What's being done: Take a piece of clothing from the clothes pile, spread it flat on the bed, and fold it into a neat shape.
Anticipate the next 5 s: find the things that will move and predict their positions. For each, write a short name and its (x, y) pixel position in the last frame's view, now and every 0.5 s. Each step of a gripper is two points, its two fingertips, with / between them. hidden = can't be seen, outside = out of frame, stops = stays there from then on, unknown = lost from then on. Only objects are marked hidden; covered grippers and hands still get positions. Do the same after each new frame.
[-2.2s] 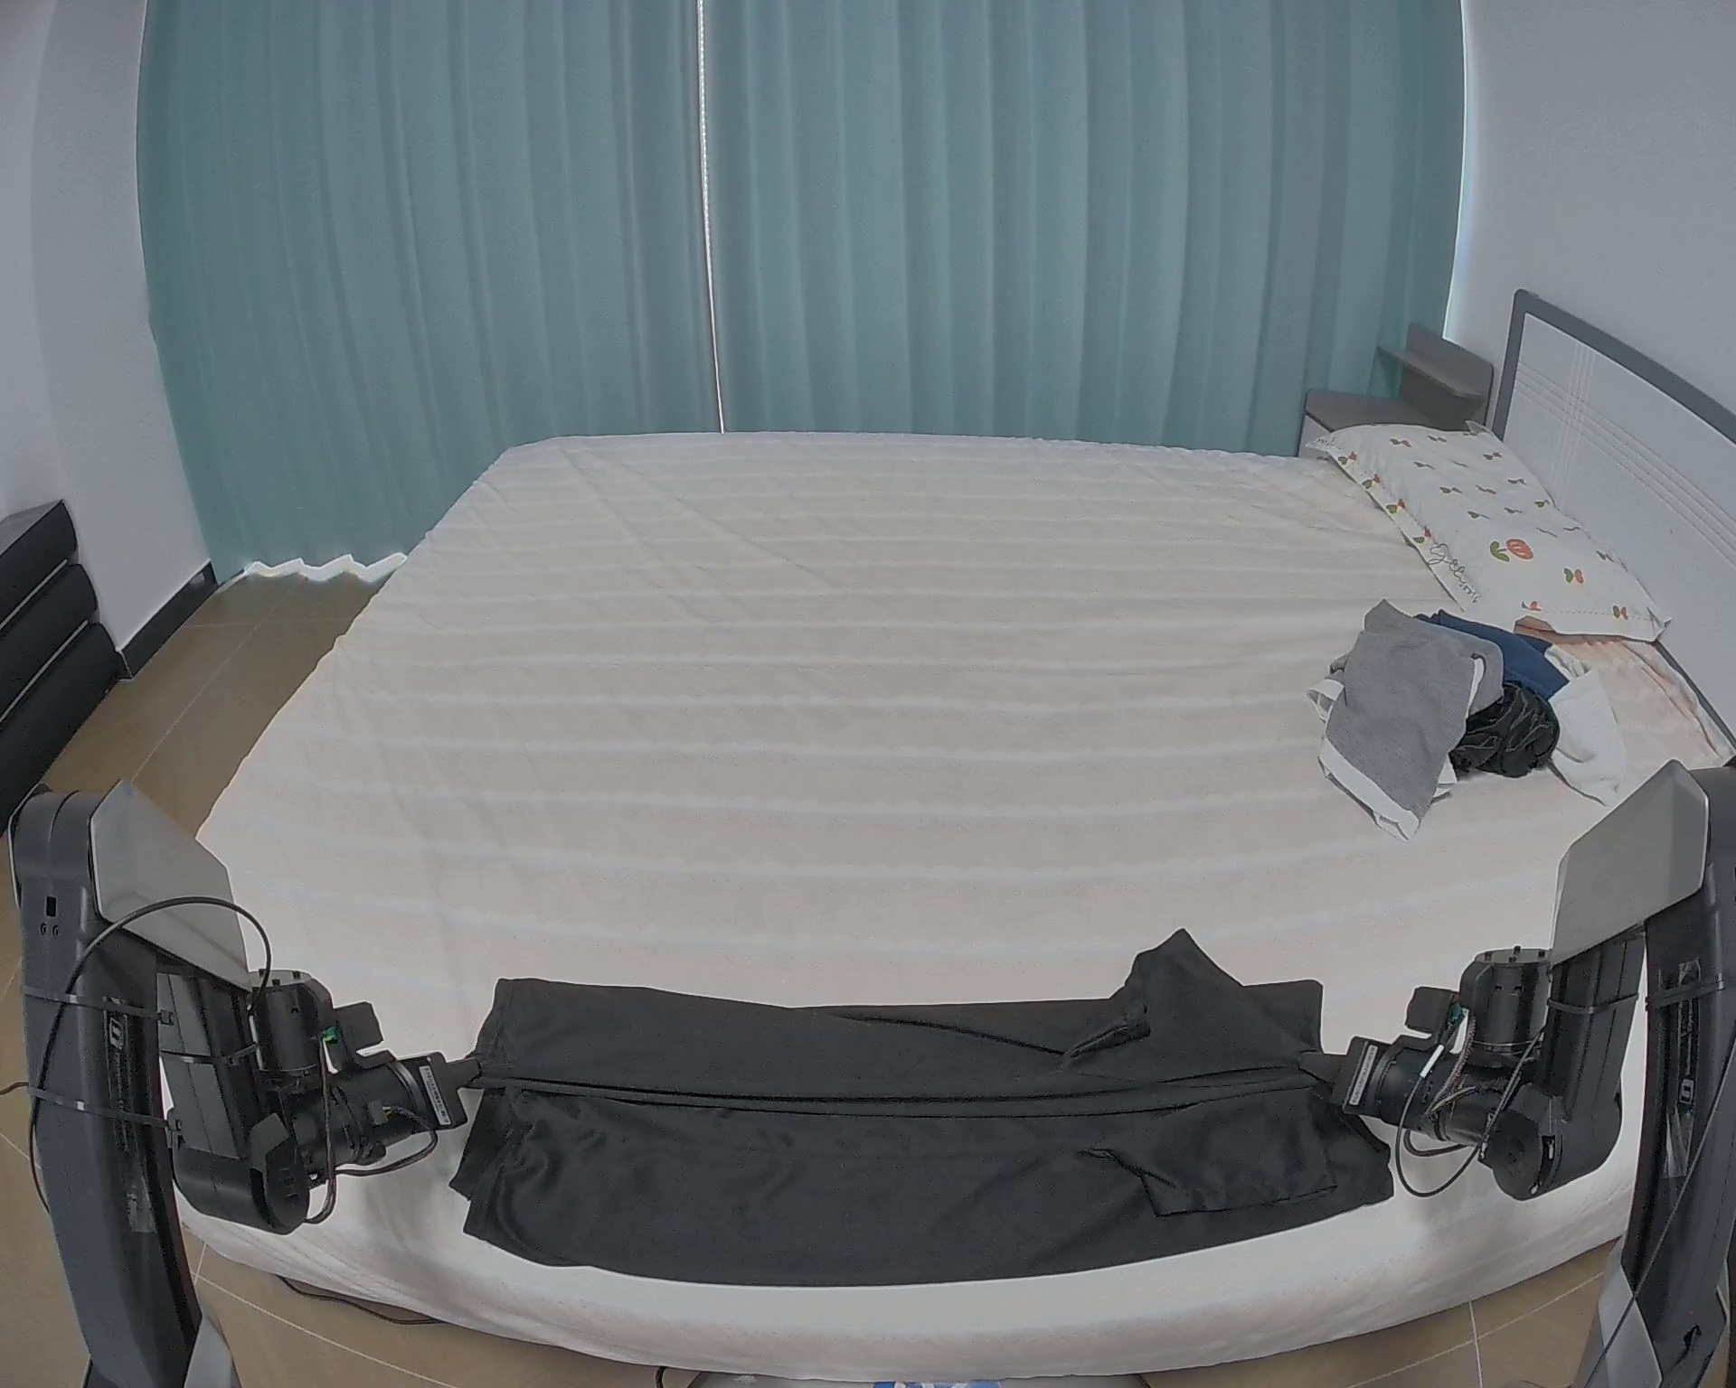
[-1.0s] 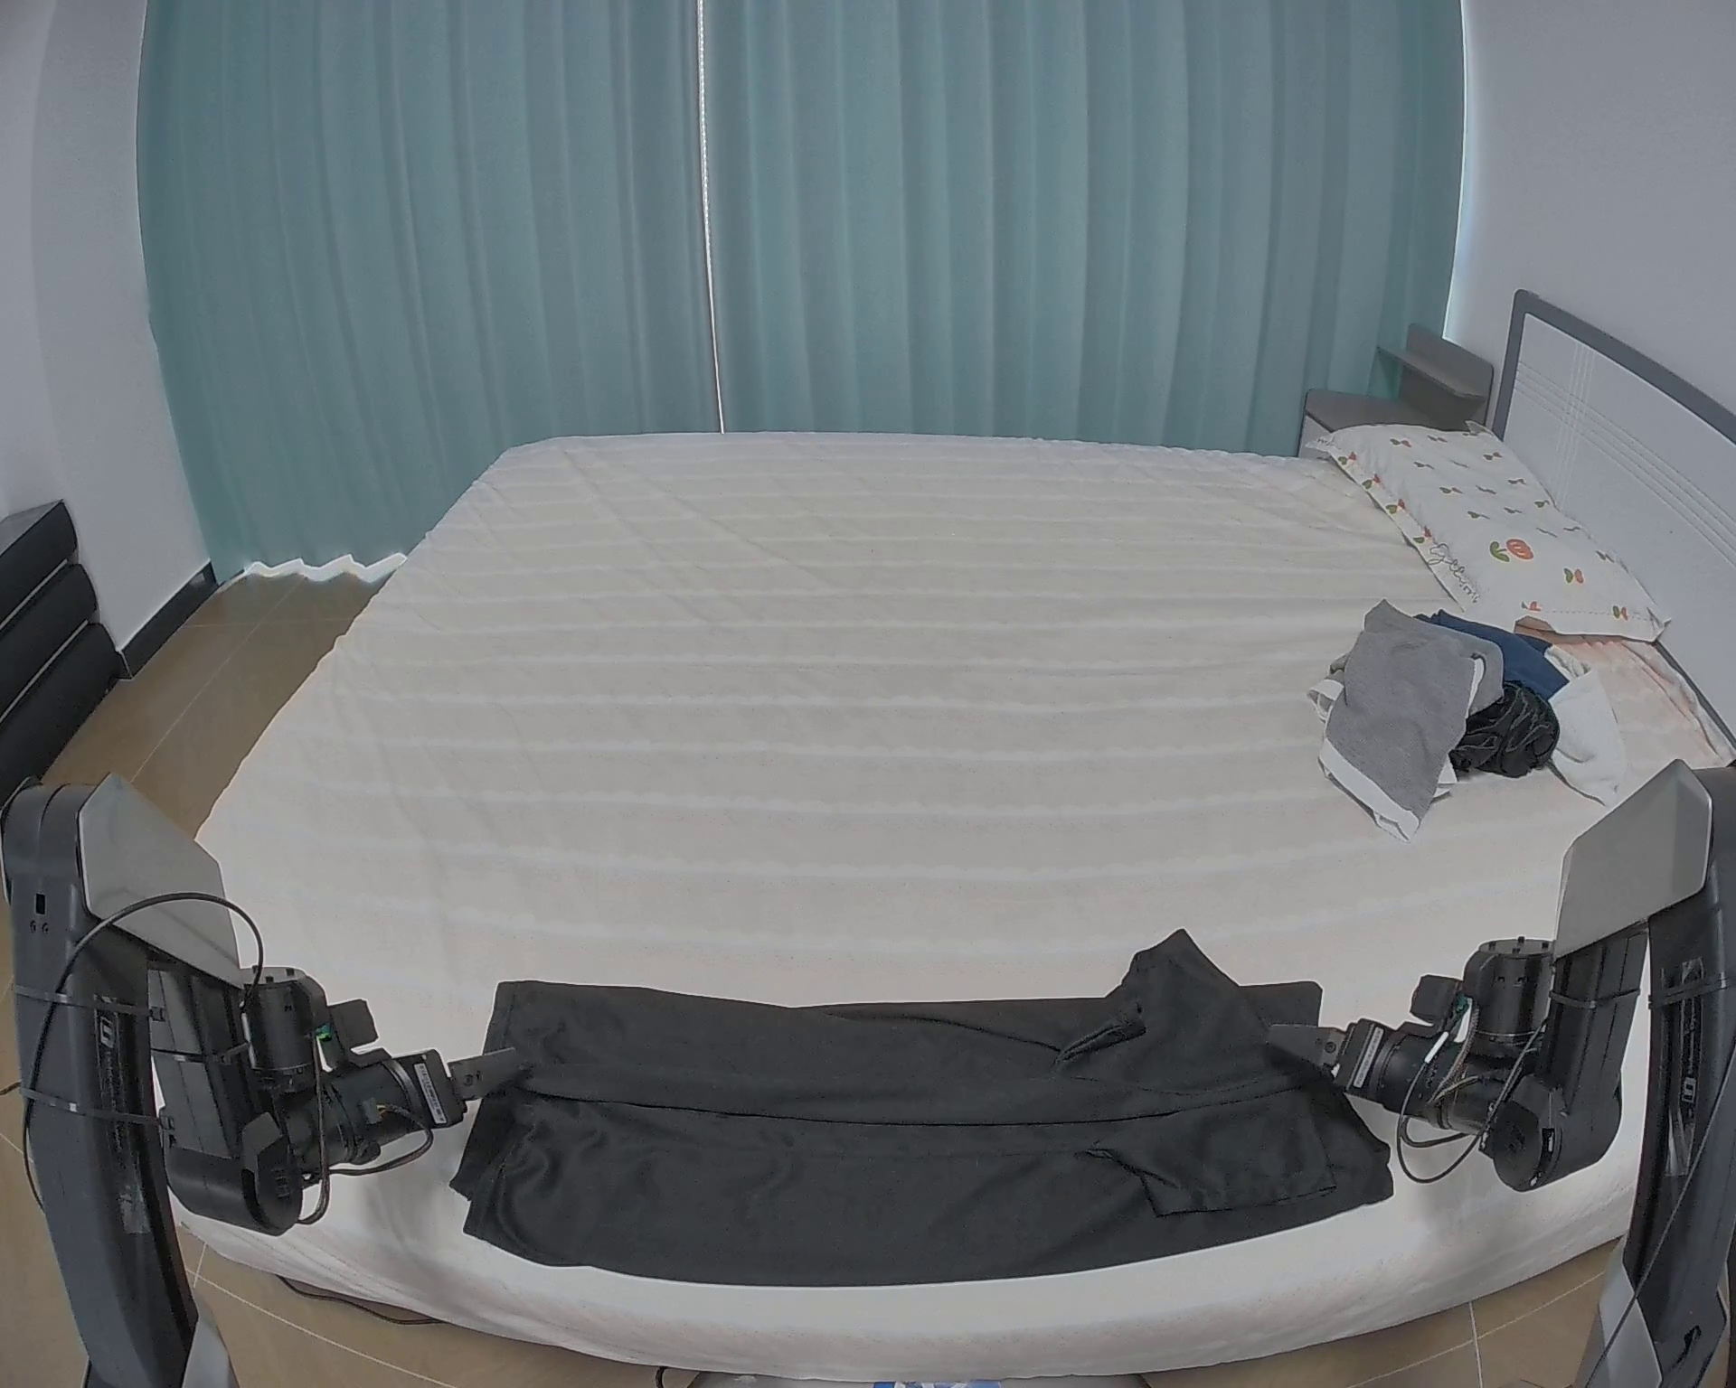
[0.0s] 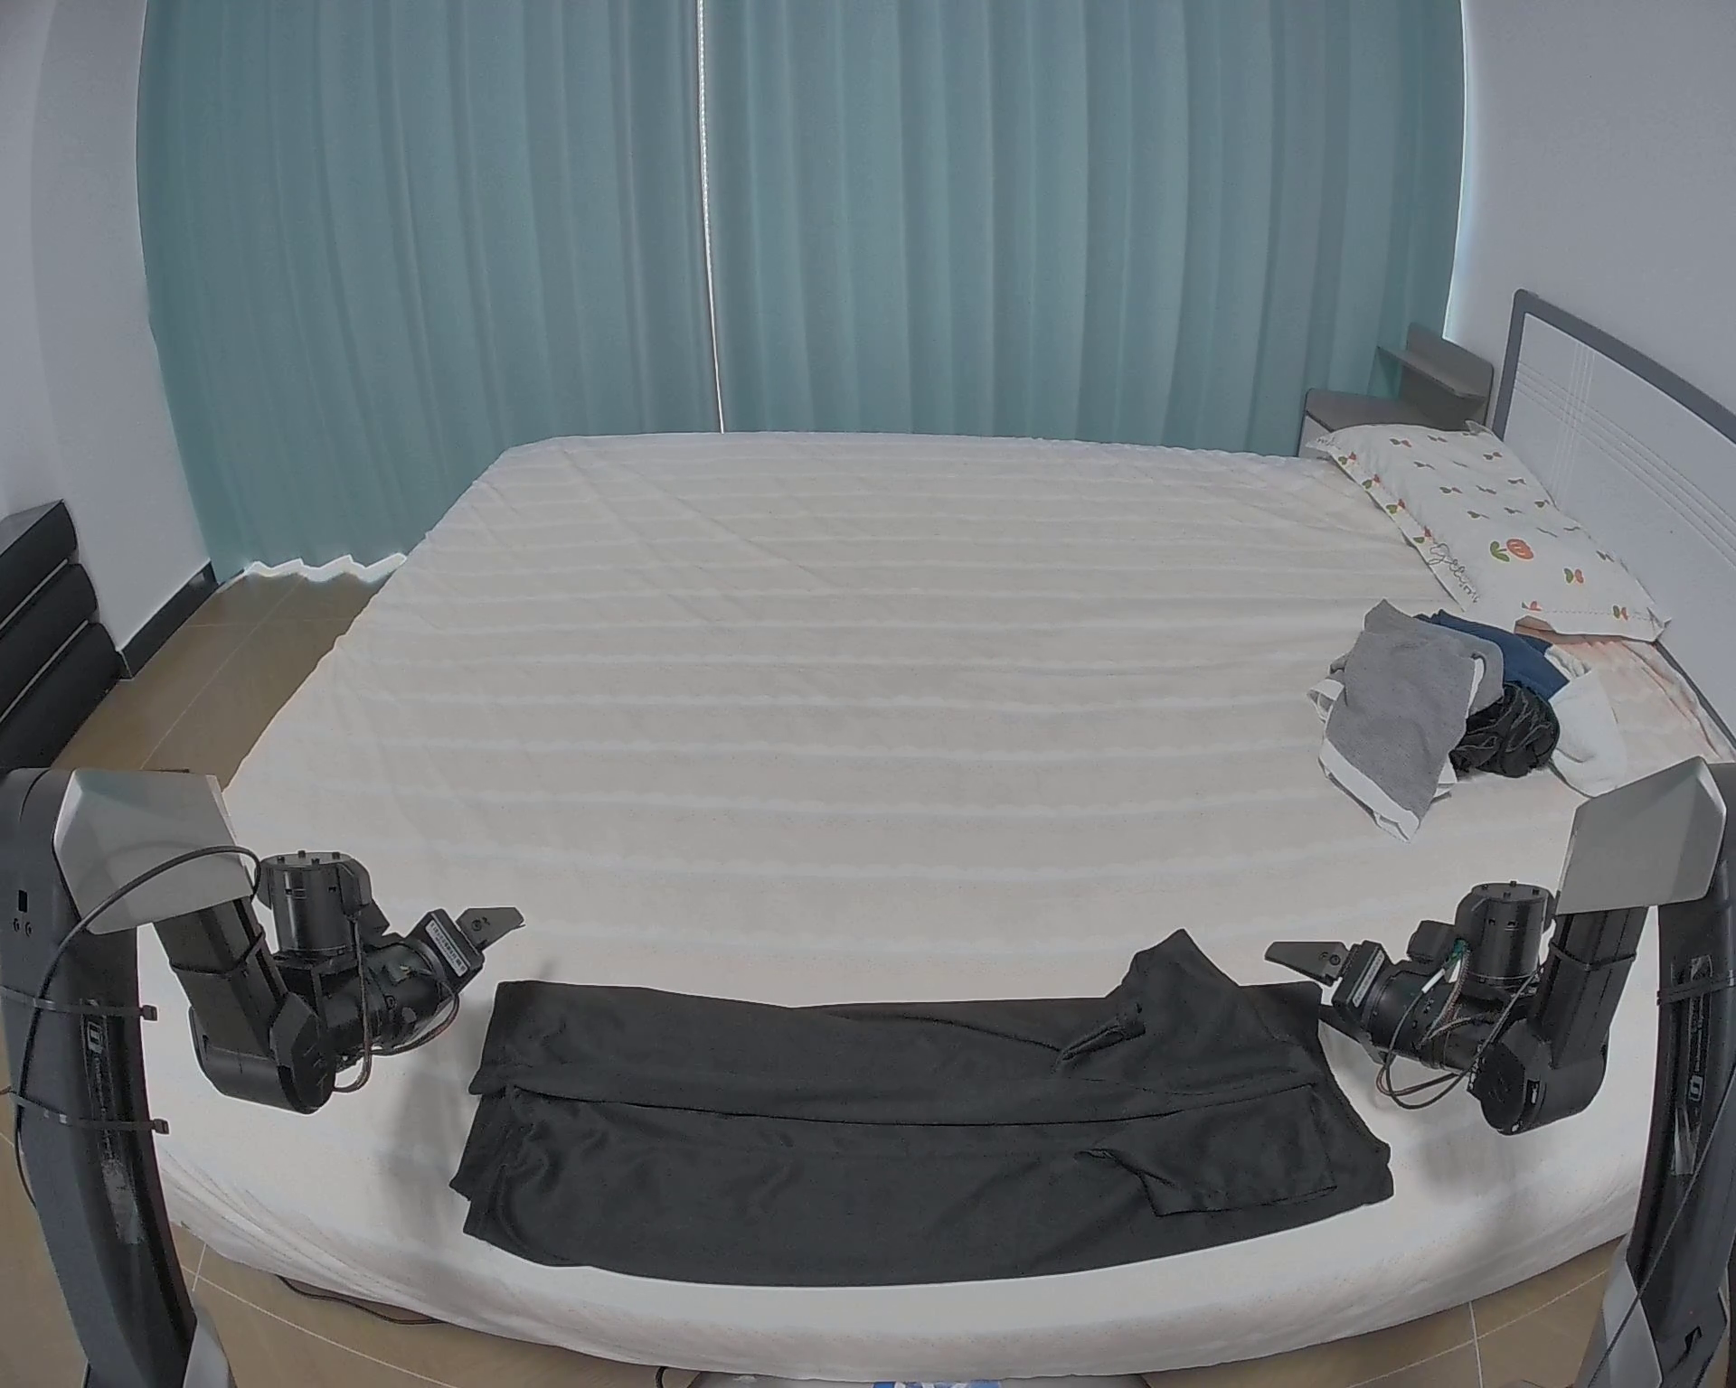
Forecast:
robot's left gripper: (456, 981)/(519, 917) (490, 1007)/(558, 946) (505, 979)/(509, 975) (504, 980)/(508, 976) (504, 979)/(508, 976) (497, 976)/(501, 973) (493, 977)/(497, 973) (464, 1015)/(531, 947) stops
robot's right gripper: (1277, 943)/(1322, 1001) (1279, 940)/(1324, 998) (1276, 937)/(1323, 995) (1267, 938)/(1314, 994) (1292, 963)/(1297, 969) (1312, 941)/(1315, 944) (1318, 936)/(1321, 939) (1296, 896)/(1344, 951) (1208, 933)/(1270, 971) (1213, 975)/(1260, 999) (1261, 1007)/(1265, 1009)

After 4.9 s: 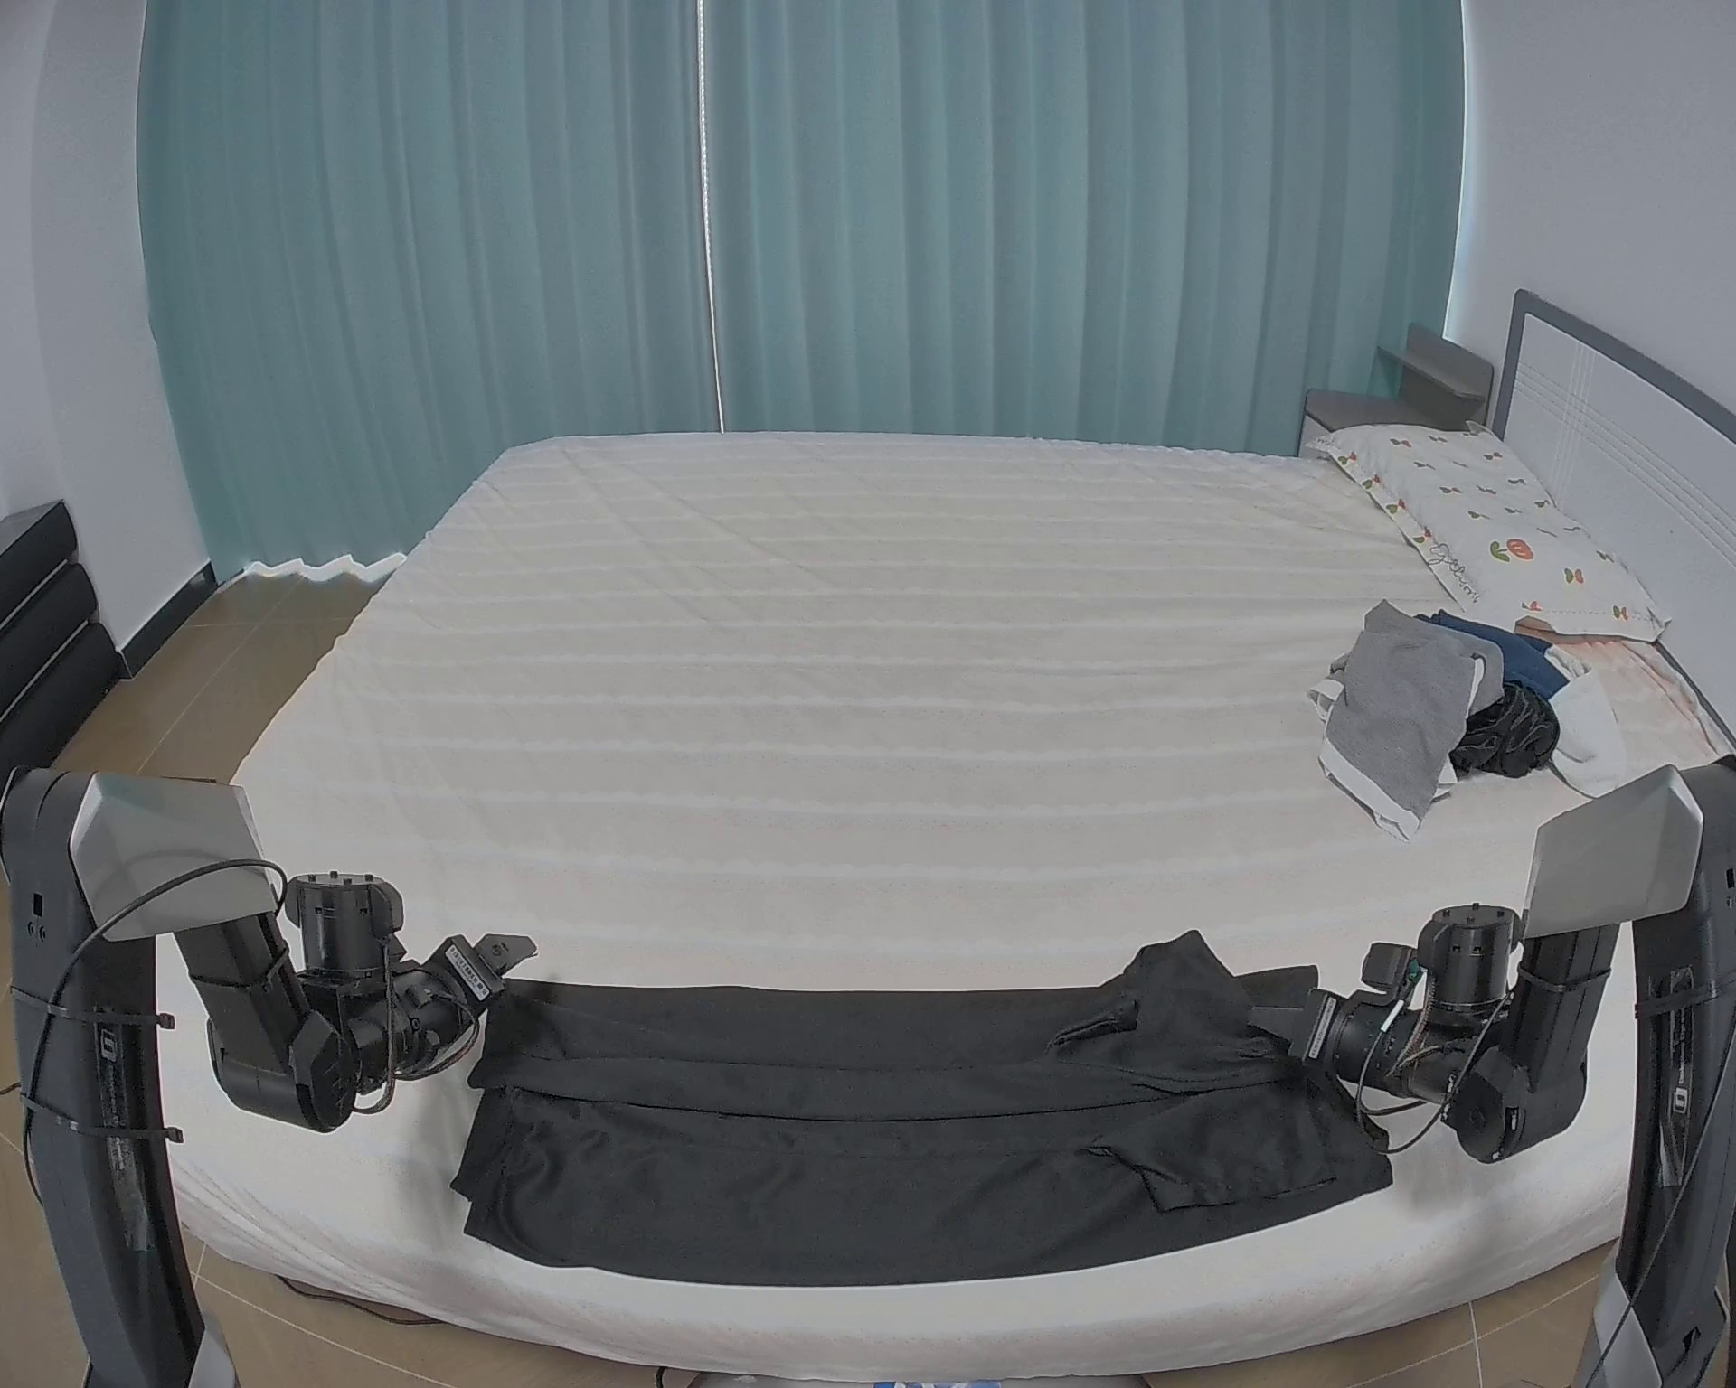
robot's right gripper: (1257, 1007)/(1260, 1008) (1282, 1022)/(1286, 1022) (1286, 1049)/(1292, 1049) (1267, 951)/(1325, 980) (1132, 1009)/(1211, 1035) (1077, 1021)/(1164, 1045) (1035, 976)/(1122, 1001) (996, 952)/(1084, 977) (1031, 914)/(1122, 934) (1009, 972)/(1113, 945) (1062, 985)/(1075, 981)

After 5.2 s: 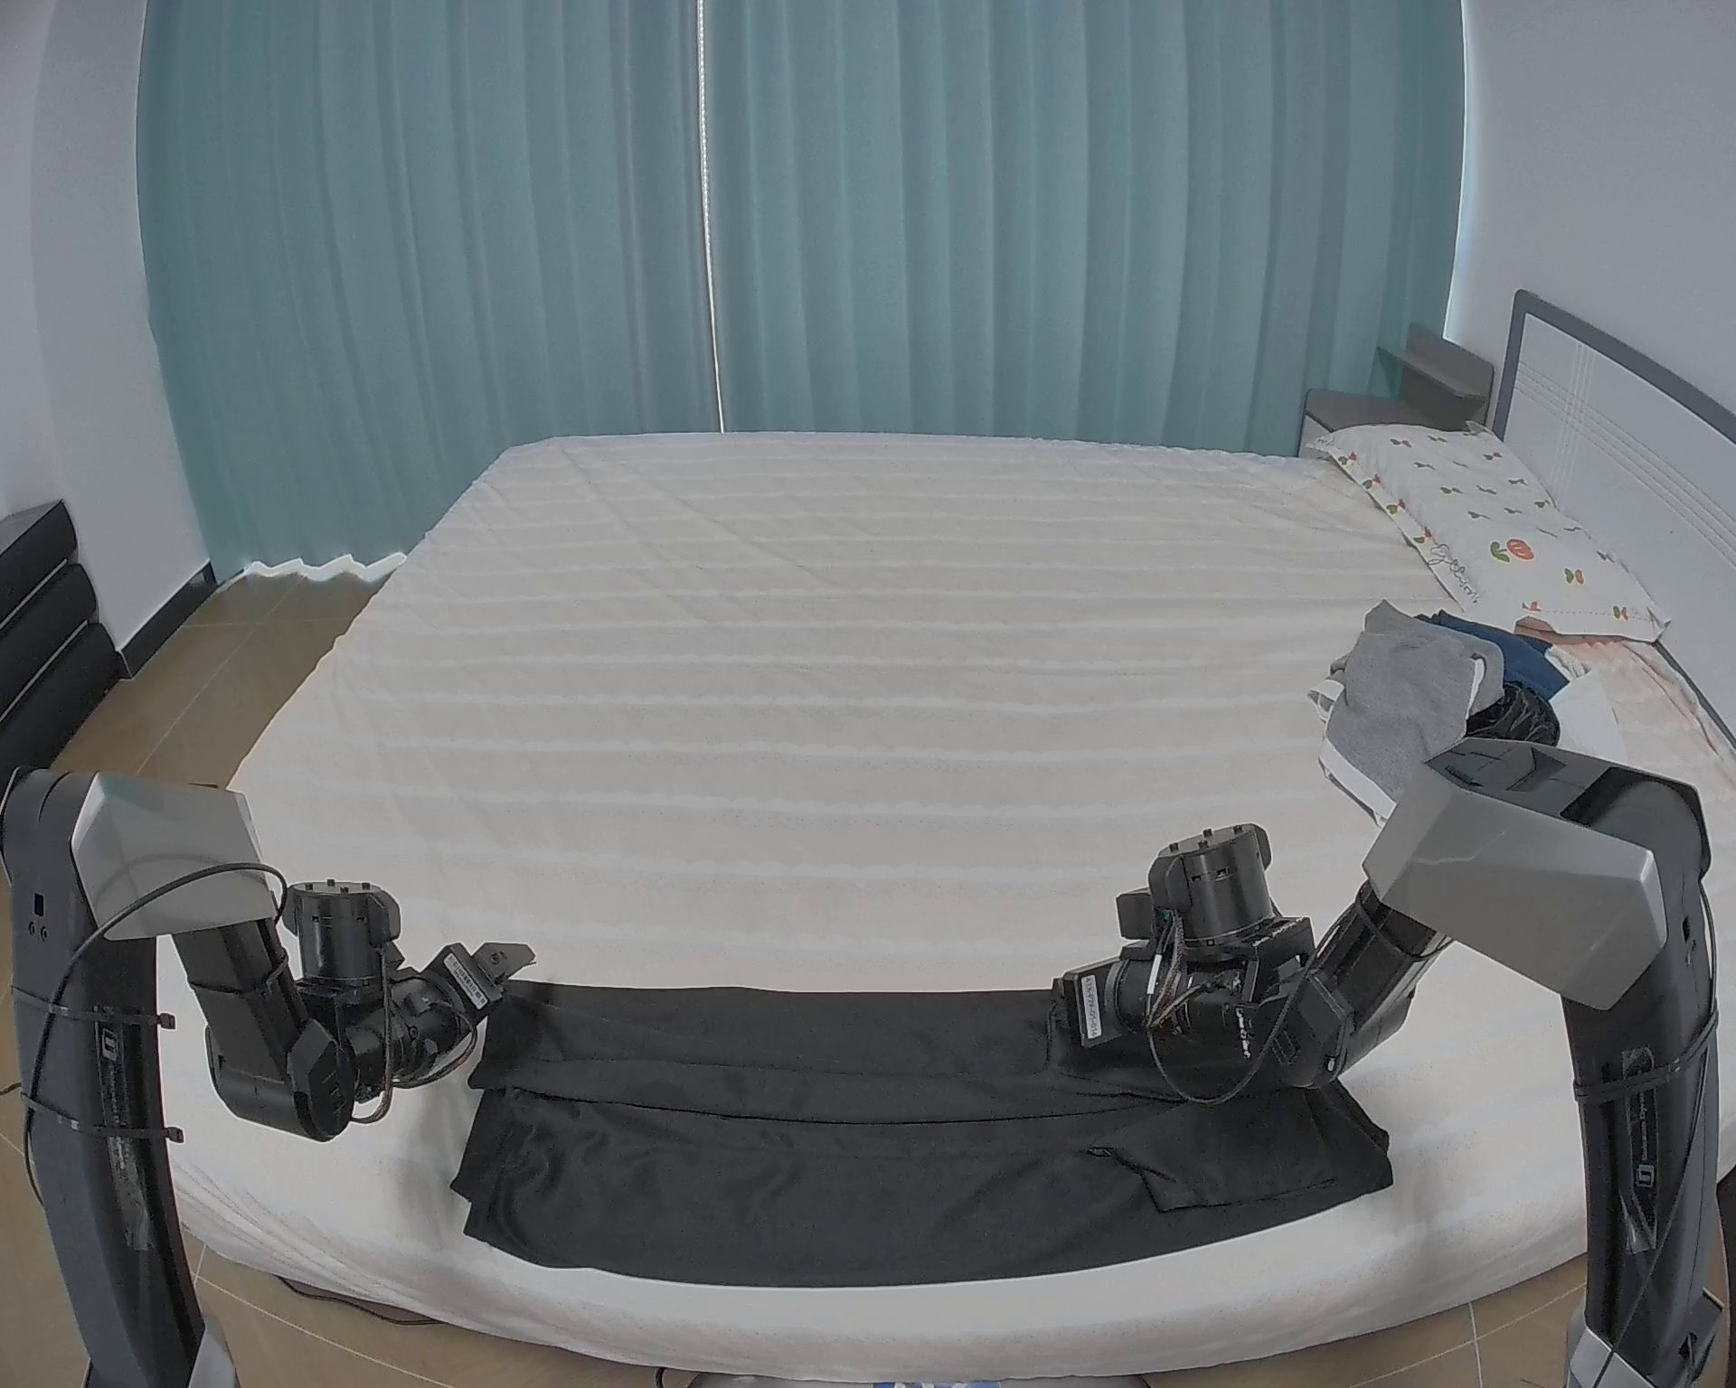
robot's left gripper: (460, 1020)/(527, 953) (460, 1019)/(528, 953) (460, 1019)/(528, 953) (460, 1019)/(527, 953) (460, 1020)/(526, 952) (441, 1024)/(505, 953) (459, 1094)/(538, 1034) (499, 1076)/(504, 1073) (474, 1061)/(479, 1057) (459, 1021)/(463, 1017) (457, 1015)/(462, 1012)
robot's right gripper: (1068, 973)/(1073, 971) (1057, 957)/(1082, 951) (1078, 938)/(1179, 938) (1185, 996)/(1273, 1014) (1246, 1056)/(1257, 1058) (1273, 1033)/(1291, 1037) (1288, 1024)/(1363, 1051) (1291, 1028)/(1360, 1060) (1289, 1018)/(1351, 1059) (1274, 1046)/(1348, 1082) (1248, 1049)/(1331, 1091)

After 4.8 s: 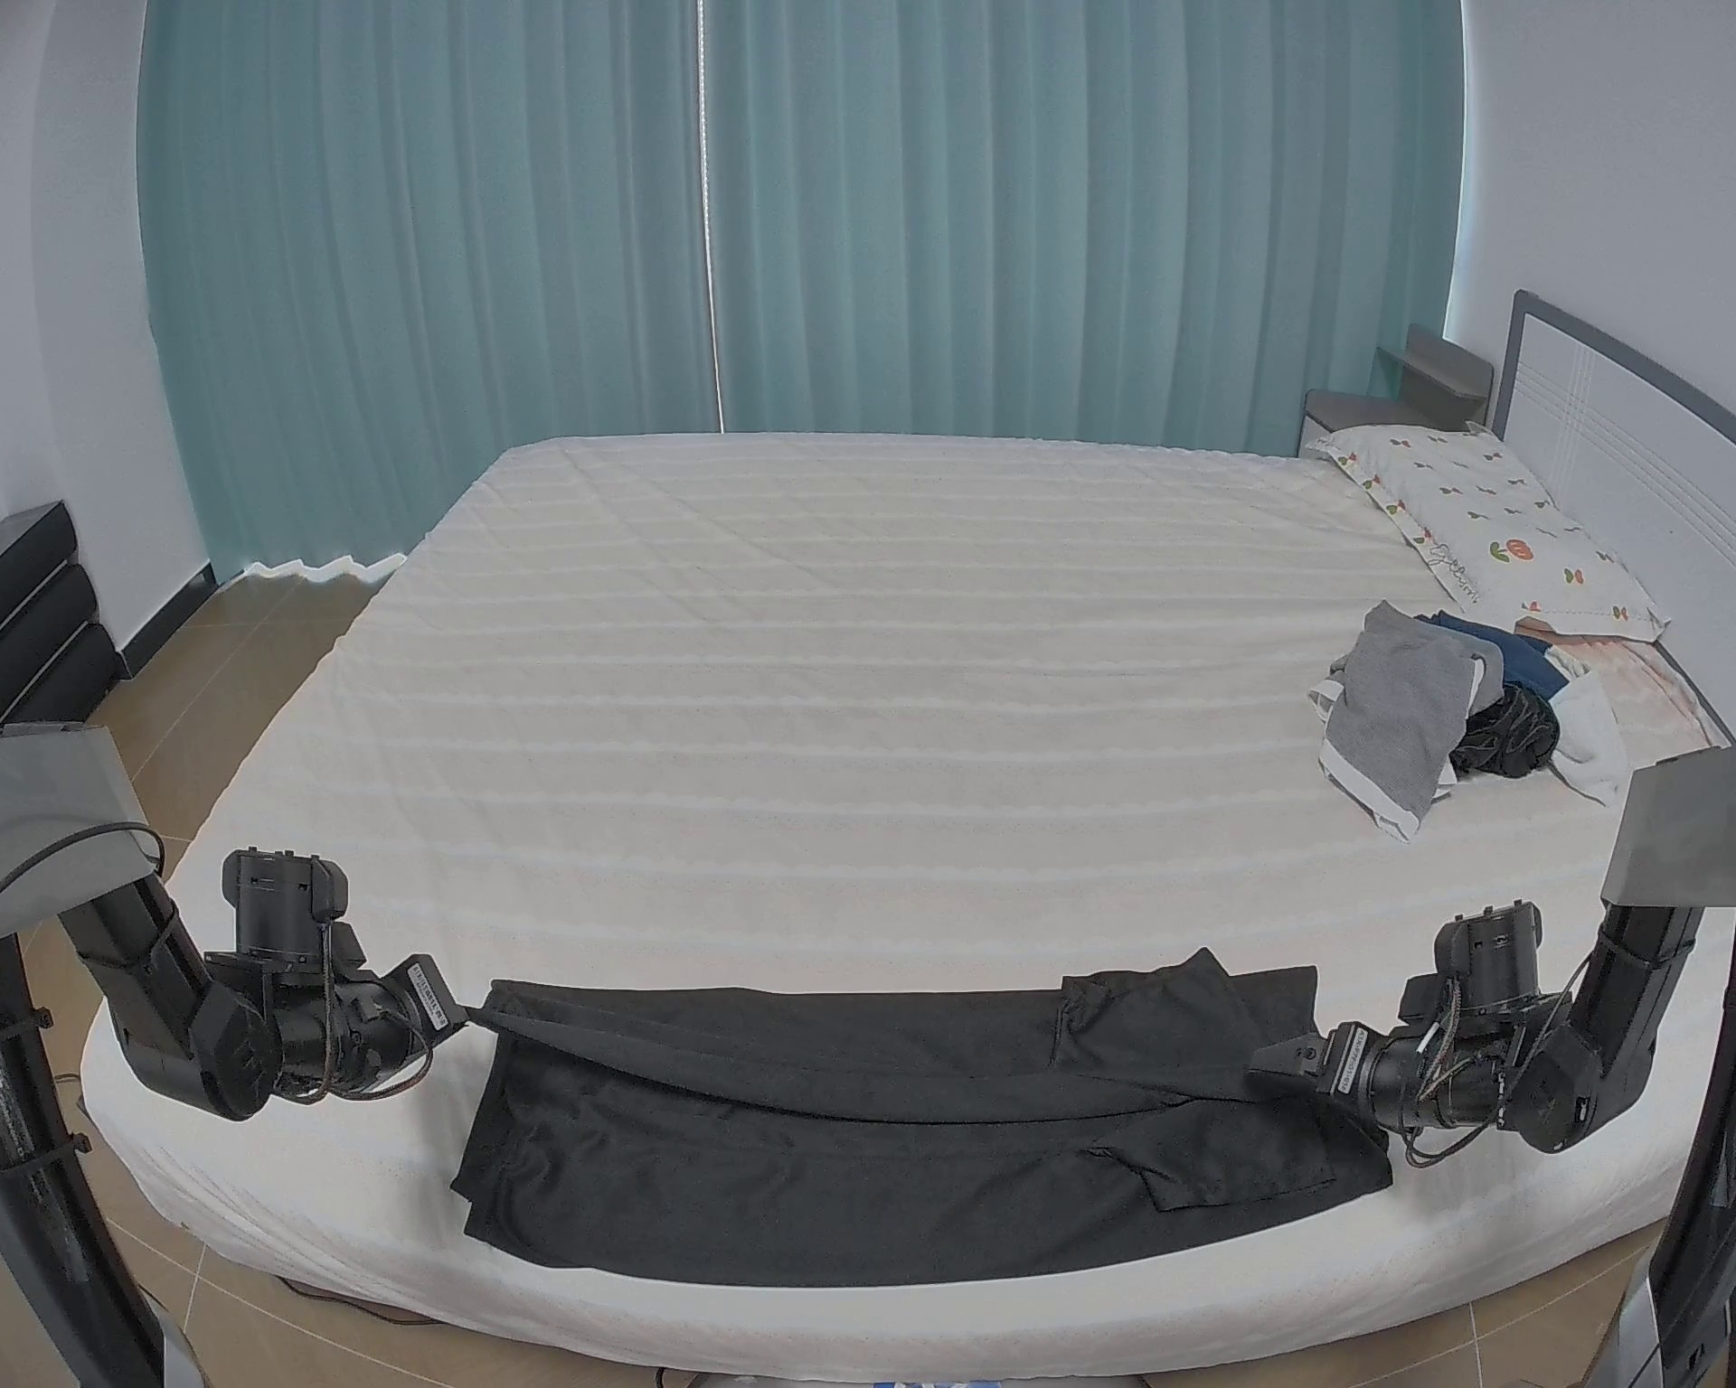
robot's left gripper: (457, 1016)/(462, 1013) (457, 1014)/(462, 1011) (457, 1012)/(462, 1009) (442, 918)/(446, 914) (446, 983)/(451, 980) (452, 1073)/(457, 1072) (460, 1112)/(466, 1111) (456, 1131)/(462, 1130) (407, 1133)/(514, 1126) (420, 1121)/(513, 1101) (431, 1086)/(524, 1067)
robot's right gripper: (1258, 1053)/(1340, 1091) (1235, 1046)/(1313, 1087) (1286, 1056)/(1291, 1059) (1315, 900)/(1318, 904) (1319, 963)/(1324, 966) (1316, 1039)/(1321, 1041) (1314, 1068)/(1319, 1069) (1313, 1078)/(1318, 1079) (1282, 1050)/(1369, 1070) (1307, 980)/(1377, 1020) (1294, 983)/(1357, 1027)

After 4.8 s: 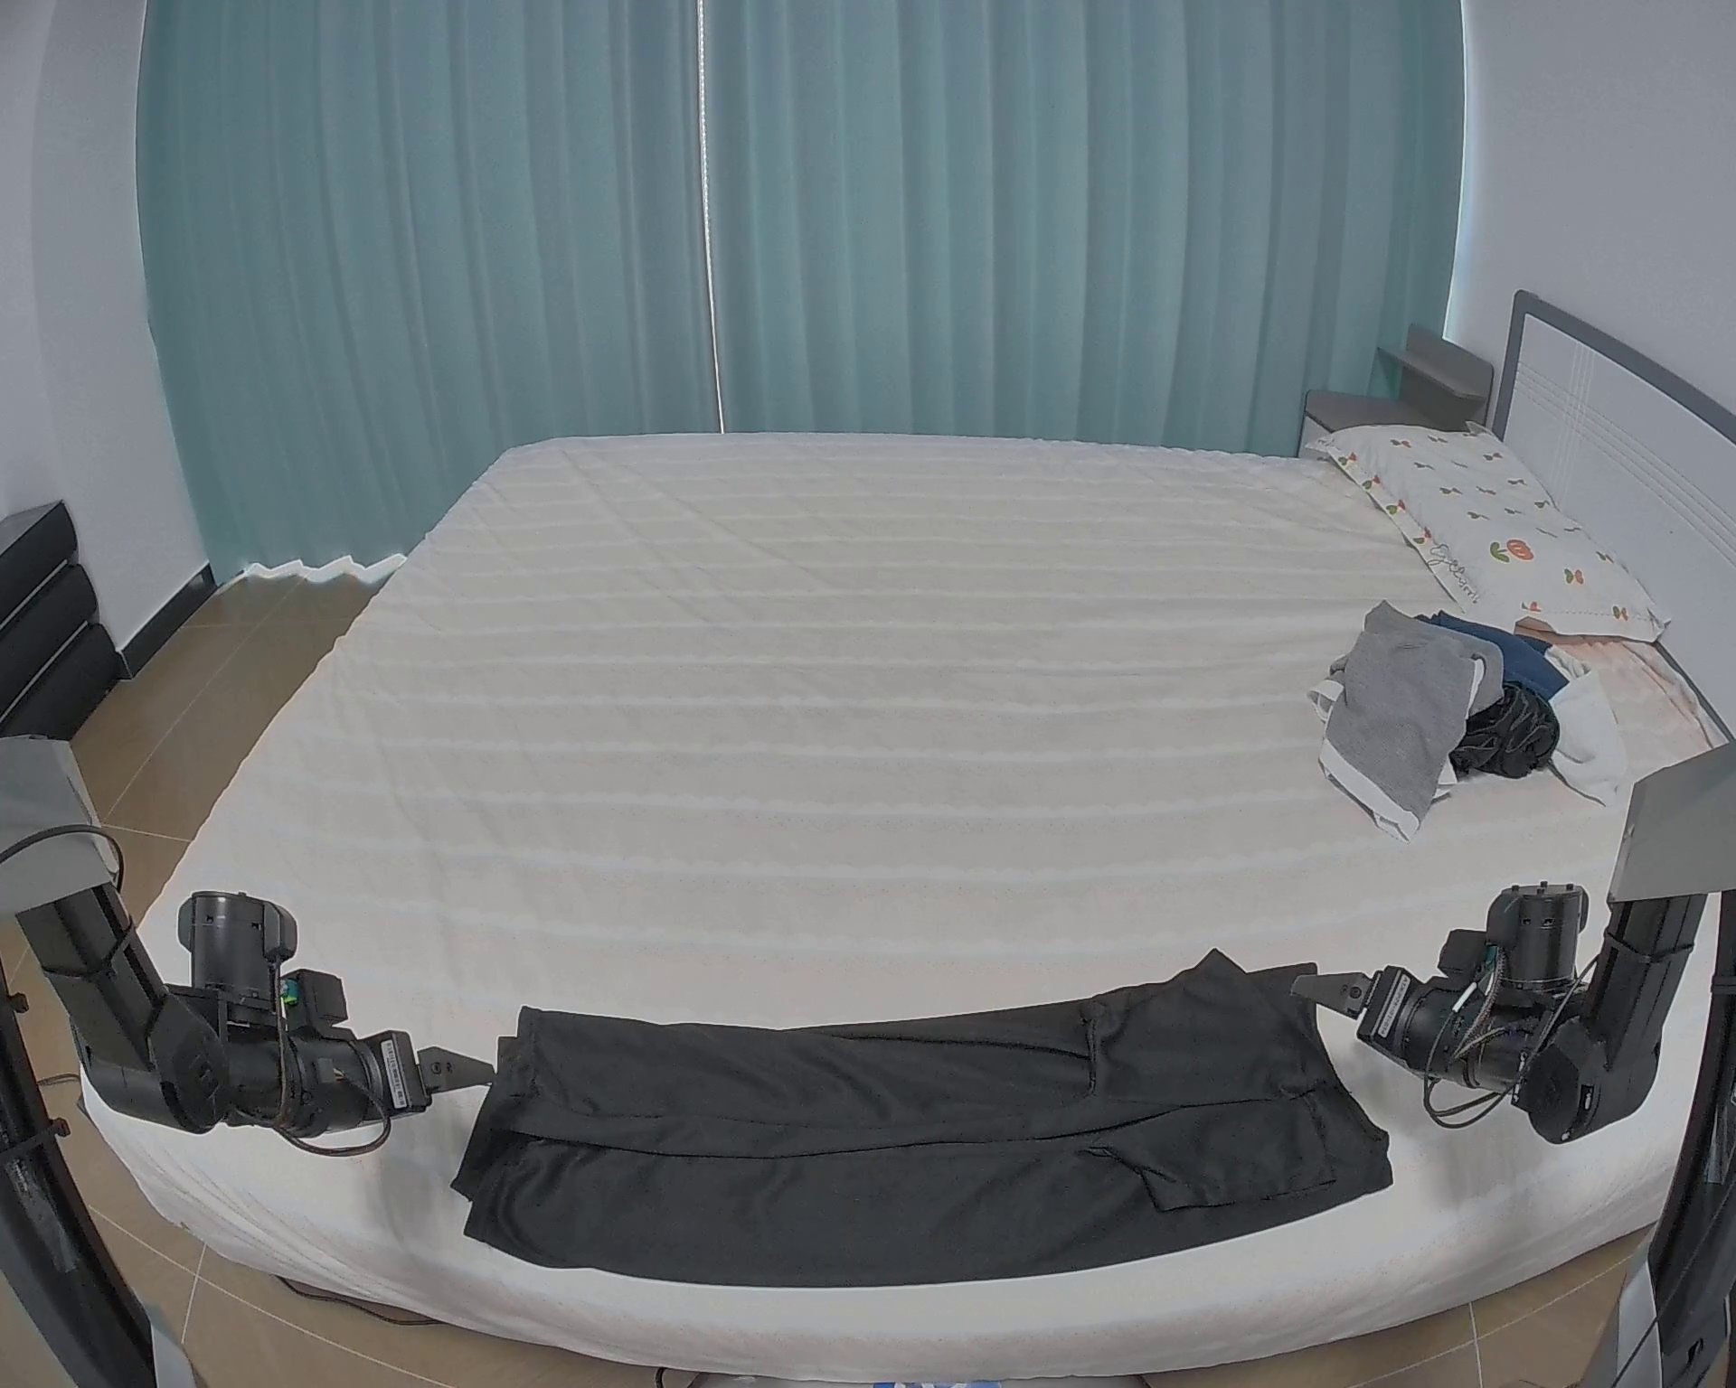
black shirt: (936, 1133) (936, 1133) (936, 1133) (935, 1133) (933, 1129) (931, 1107) (929, 1085) (922, 1068) (889, 1066) (826, 1065) (738, 1065)
robot's left gripper: (402, 1096)/(493, 1073) (473, 1095)/(568, 1084) (494, 1109)/(590, 1110) (501, 1112)/(592, 1111) (530, 1114)/(537, 1114) (527, 1111)/(534, 1110) (531, 1072)/(538, 1070) (573, 1029)/(580, 1026) (603, 1009)/(610, 1005) (677, 1013)/(686, 1009) (751, 988)/(760, 985)
robot's right gripper: (1303, 978)/(1368, 1021) (1288, 990)/(1351, 1034) (1289, 991)/(1350, 1034) (1288, 991)/(1350, 1035) (1288, 992)/(1350, 1036) (1289, 990)/(1351, 1034) (1294, 972)/(1353, 1020) (1294, 966)/(1353, 1015) (1296, 964)/(1355, 1013) (1290, 972)/(1348, 1020) (1275, 988)/(1335, 1034)

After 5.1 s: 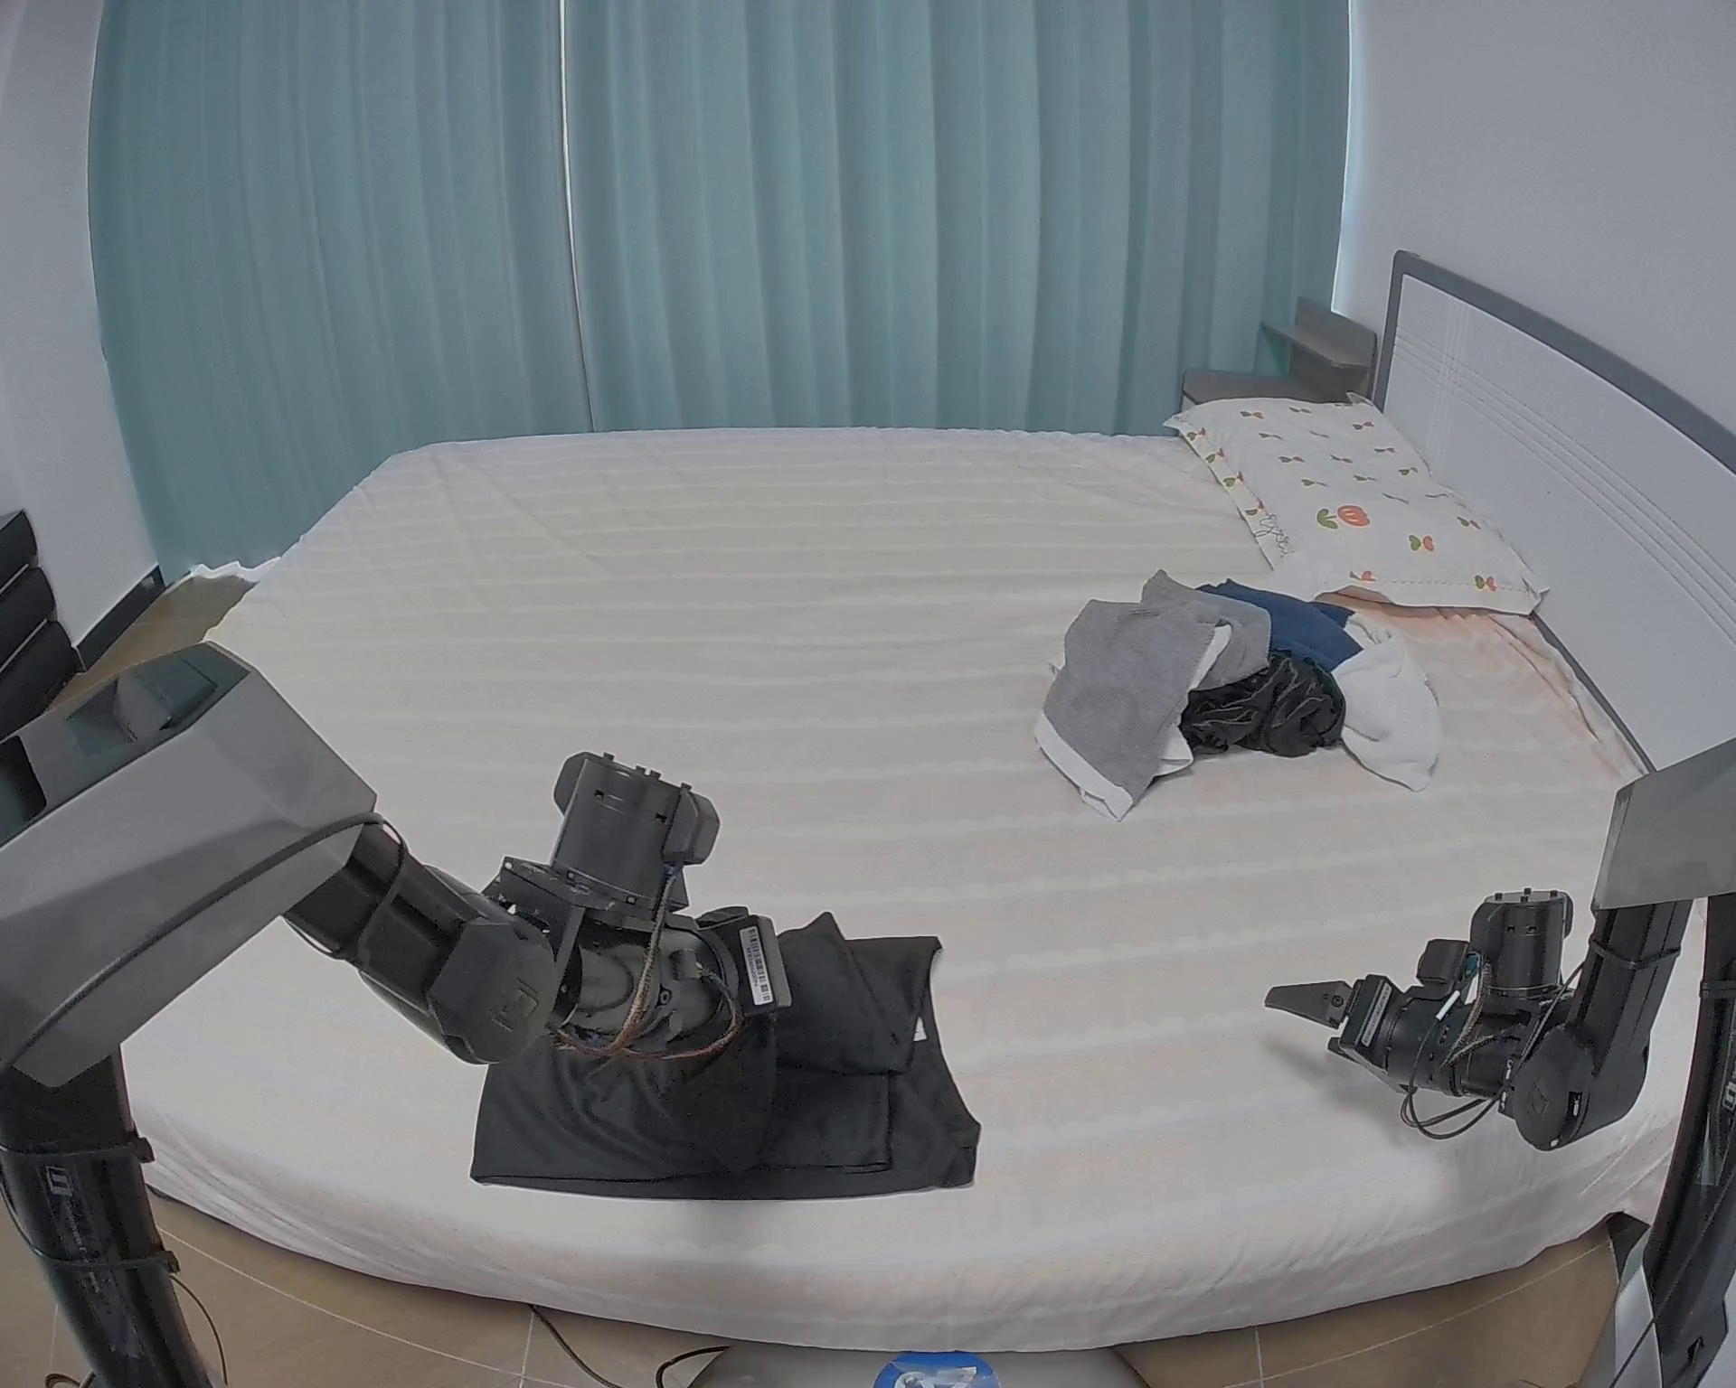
black shirt: (719, 1065) (656, 1082) (673, 1082) (675, 1055) (678, 1038) (721, 1041) (840, 1043) (962, 1042) (1017, 1049) stops
robot's left gripper: (761, 984)/(770, 982) (787, 997)/(802, 993) (734, 1002)/(855, 944) (639, 1048)/(738, 969) (597, 1028)/(679, 933) (566, 1018)/(633, 916) stops
robot's right gripper: (1275, 989)/(1335, 1035) (1274, 990)/(1335, 1036) (1274, 991)/(1335, 1037) (1274, 991)/(1335, 1038) (1265, 993)/(1327, 1039) (1243, 993)/(1311, 1034) (1156, 994)/(1243, 1023) (1073, 988)/(1179, 1010) (1079, 999)/(1192, 1010) (1173, 1039)/(1179, 1039) (1219, 1062)/(1225, 1062)

